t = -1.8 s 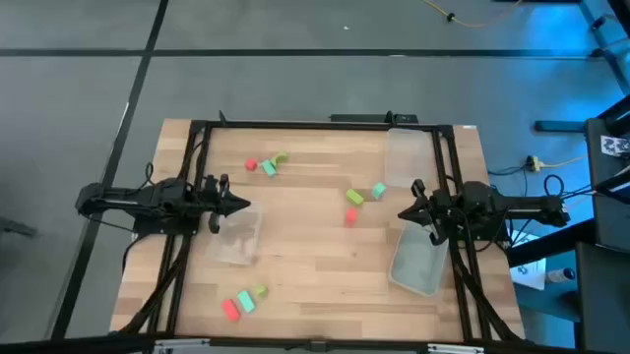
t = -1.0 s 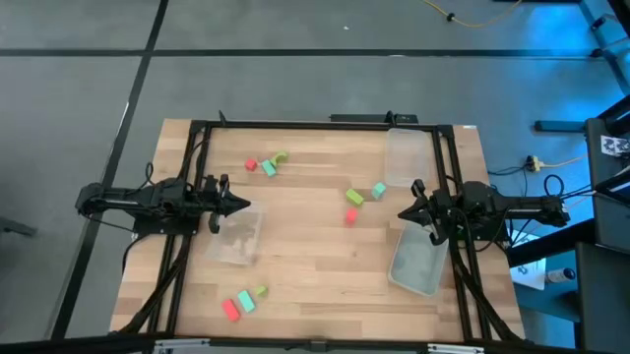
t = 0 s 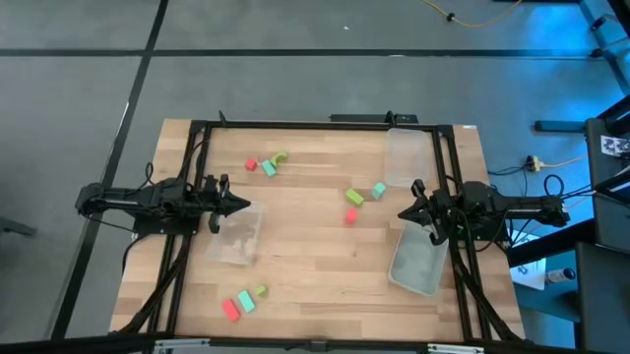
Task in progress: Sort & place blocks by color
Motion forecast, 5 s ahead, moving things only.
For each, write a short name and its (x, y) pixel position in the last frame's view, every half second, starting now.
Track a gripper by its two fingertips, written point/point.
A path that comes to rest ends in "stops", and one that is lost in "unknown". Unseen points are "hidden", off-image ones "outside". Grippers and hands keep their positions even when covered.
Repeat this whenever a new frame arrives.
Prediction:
robot's left gripper: (251, 205)/(251, 205) (251, 205)/(251, 205) (251, 205)/(251, 205) (251, 205)/(251, 205) (251, 205)/(251, 205) (251, 205)/(251, 205) (251, 205)/(251, 205) (249, 187)/(249, 188) (251, 167)/(254, 177) (248, 140)/(259, 151) (246, 149)/(259, 155)

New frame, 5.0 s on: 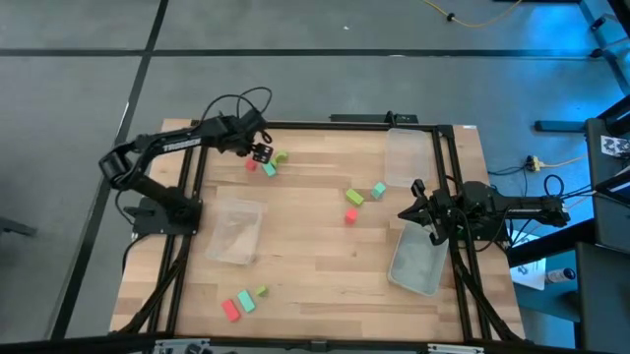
robot's left gripper: (246, 149)/(259, 155) (245, 158)/(259, 164) (247, 160)/(259, 167) (248, 161)/(257, 166) (248, 161)/(254, 164) (256, 143)/(261, 147) (261, 162)/(262, 169) (253, 172)/(252, 179) (231, 219)/(230, 227) (237, 231)/(234, 238) (240, 231)/(238, 238)

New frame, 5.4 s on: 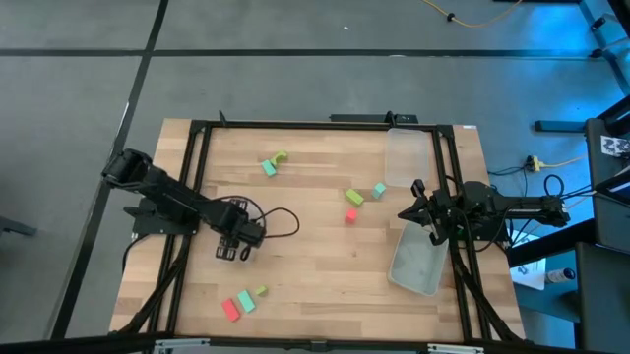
robot's left gripper: (237, 227)/(234, 239) (238, 219)/(236, 232) (244, 186)/(247, 199) (225, 156)/(225, 170) (229, 166)/(226, 181) (229, 160)/(227, 173) stops
robot's right gripper: (399, 217)/(398, 215) (399, 217)/(398, 215) (399, 217)/(398, 215) (399, 217)/(398, 215) (399, 217)/(398, 215) (398, 209)/(397, 208) (445, 155)/(444, 154) (372, 164)/(372, 163) (350, 218)/(357, 204) (348, 223)/(354, 208) (347, 222)/(351, 210)

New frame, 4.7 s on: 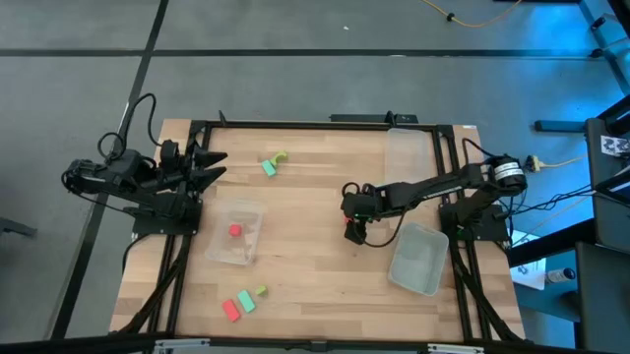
red cylinder: (350, 215) (352, 216) (348, 216) (330, 207) (326, 207) (325, 210) (325, 211) (308, 200) (285, 186) (259, 177) (248, 207)
robot's left gripper: (228, 155)/(228, 168) (228, 155)/(228, 168) (257, 174)/(258, 188) (298, 196)/(298, 211) (321, 203)/(320, 222) (324, 205)/(324, 223) (323, 213)/(323, 220) (311, 204)/(311, 212) (284, 187)/(284, 195) (260, 179)/(259, 187) (247, 208)/(246, 216)
robot's right gripper: (347, 224)/(353, 209) (349, 222)/(351, 215) (347, 218)/(350, 210) (330, 208)/(332, 199) (328, 213)/(330, 204) (328, 216)/(329, 207) (328, 215)/(329, 206) (341, 209)/(345, 187) (349, 203)/(354, 182) stops

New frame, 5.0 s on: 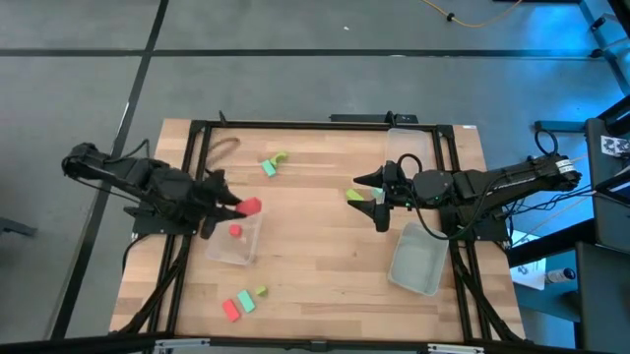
red cylinder: (248, 207) (241, 219) (234, 231) (230, 238) (232, 237) (235, 236) stops
robot's left gripper: (247, 208)/(246, 216) (230, 228)/(230, 236) (223, 235)/(222, 242) (224, 237)/(223, 244) (225, 235)/(225, 242) (232, 232)/(231, 239) (233, 226)/(234, 238) (236, 226)/(236, 241) (263, 189)/(261, 206) stops

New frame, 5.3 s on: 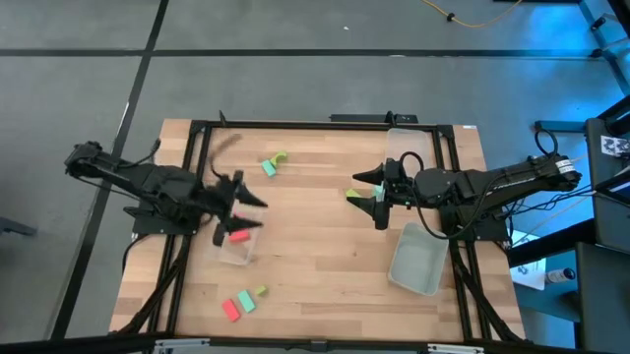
red rectangular block: (230, 310) hidden hidden hidden hidden hidden hidden (256, 219) (290, 211) (317, 204) (319, 201)
robot's left gripper: (268, 209)/(263, 226) (247, 284)/(235, 300) (234, 304)/(222, 316) (234, 303)/(221, 314) (236, 302)/(224, 313) (233, 303)/(227, 309) (219, 277)/(215, 285) (269, 195)/(269, 204) (310, 197)/(310, 206) (317, 200)/(317, 208) (318, 195)/(318, 203)
robot's right gripper: (348, 199)/(353, 177) (348, 199)/(354, 178) (349, 202)/(356, 181) (349, 202)/(356, 181) (349, 202)/(356, 181) (349, 202)/(356, 181) (349, 204)/(354, 183) (338, 207)/(345, 194) (320, 197)/(331, 194) (317, 202)/(327, 199) (320, 200)/(323, 199)

